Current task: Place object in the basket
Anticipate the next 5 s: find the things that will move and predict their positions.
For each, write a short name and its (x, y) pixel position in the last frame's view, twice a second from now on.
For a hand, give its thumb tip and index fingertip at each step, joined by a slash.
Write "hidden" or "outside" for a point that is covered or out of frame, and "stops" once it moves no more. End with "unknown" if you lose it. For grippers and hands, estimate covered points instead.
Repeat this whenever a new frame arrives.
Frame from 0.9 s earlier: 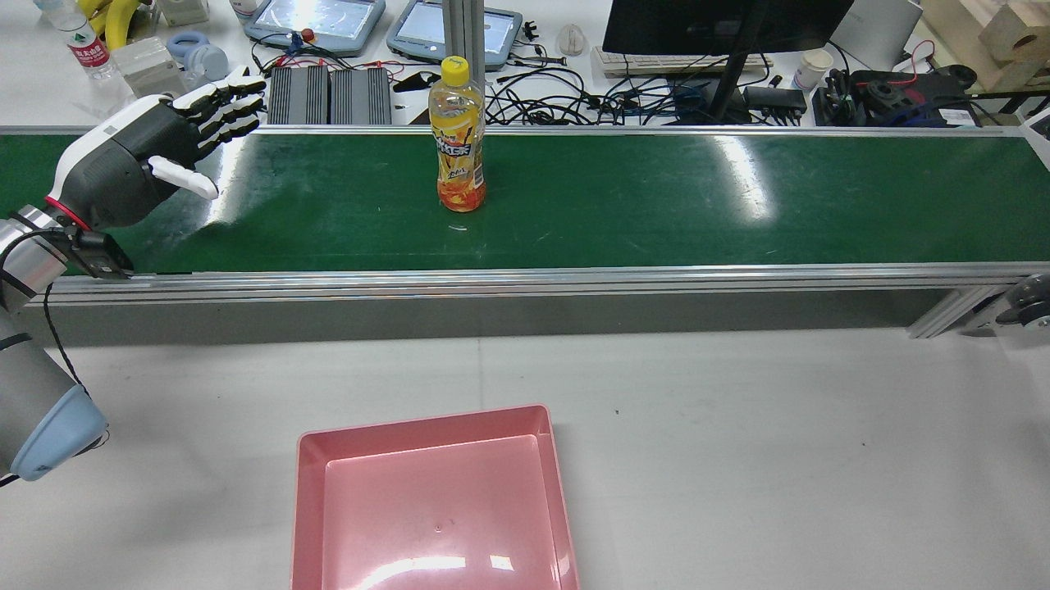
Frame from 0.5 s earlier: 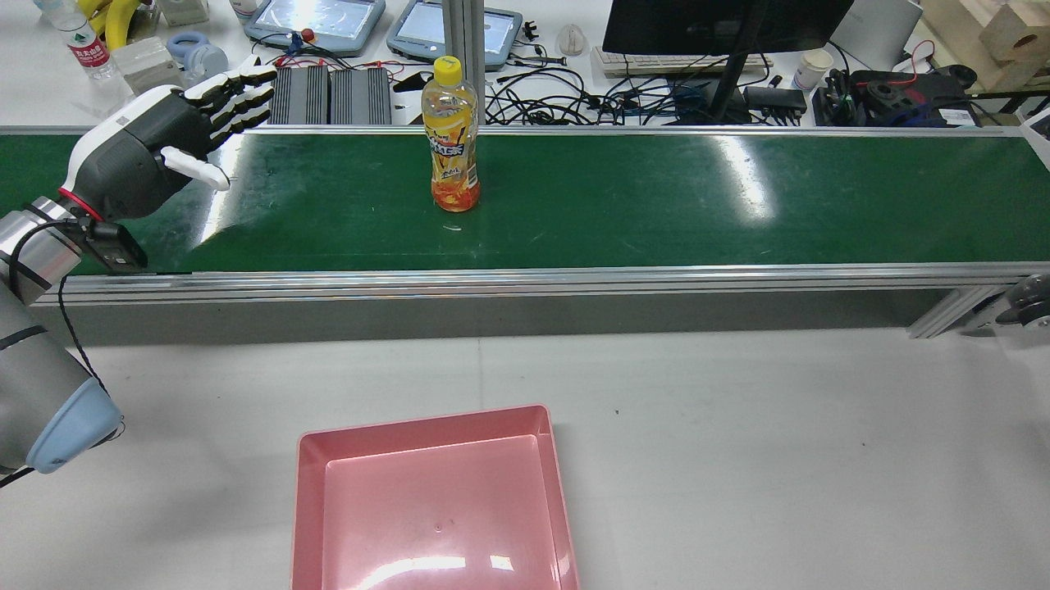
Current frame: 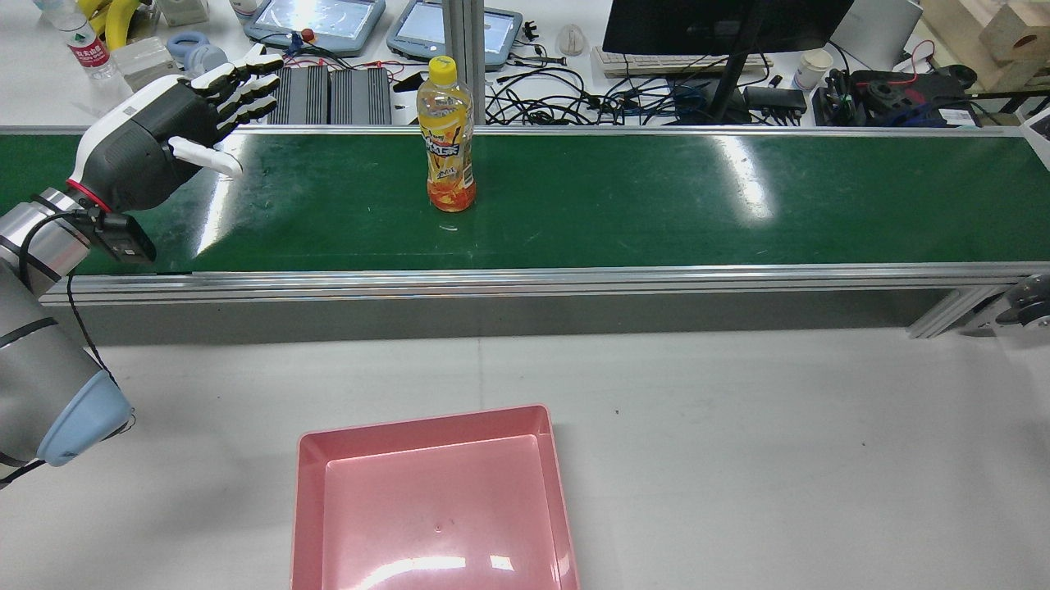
orange drink bottle with yellow cap: (446, 138) (440, 138) (433, 138) (426, 138) (421, 138) (419, 138) (408, 138) (402, 138) (385, 146) (369, 151) (355, 156)
five-fingered robot hand: (240, 170)/(281, 62) (268, 180)/(301, 67) (303, 181)/(333, 70) (337, 182)/(365, 74) (361, 182)/(387, 76) (372, 182)/(396, 77) (401, 181)/(426, 78) (412, 182)/(437, 88) (414, 159)/(419, 125) (402, 164)/(407, 130) (391, 169)/(396, 137)

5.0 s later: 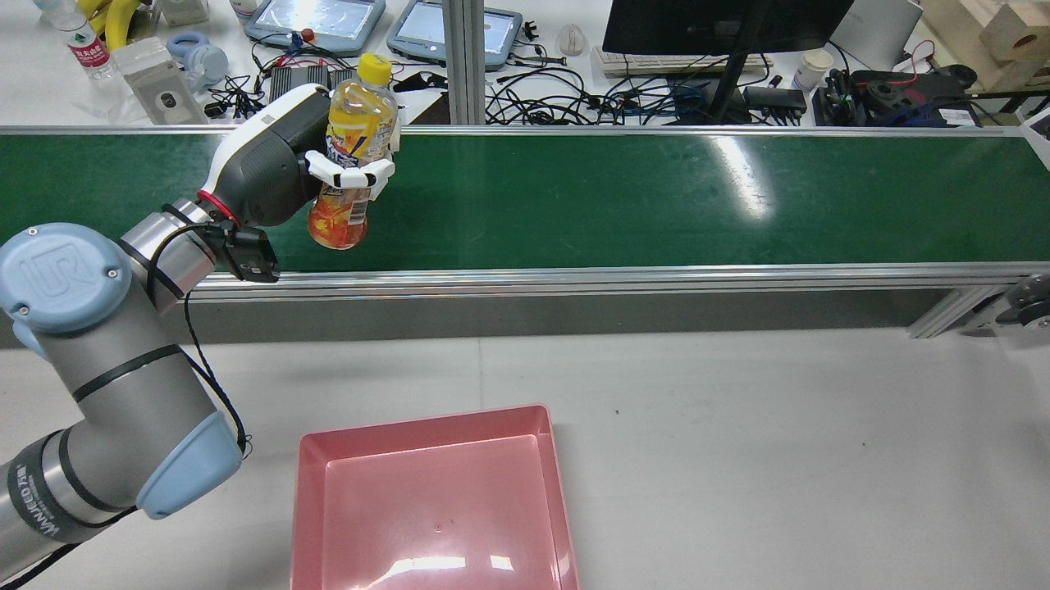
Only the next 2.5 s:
orange drink bottle with yellow cap: (354, 156) (398, 261) (415, 312) (398, 370) (378, 423) (348, 520)
five-fingered robot hand: (390, 169)/(395, 136) (435, 280)/(444, 242) (451, 333)/(462, 295) (434, 392)/(460, 334) (414, 457)/(475, 330) (397, 488)/(482, 341)

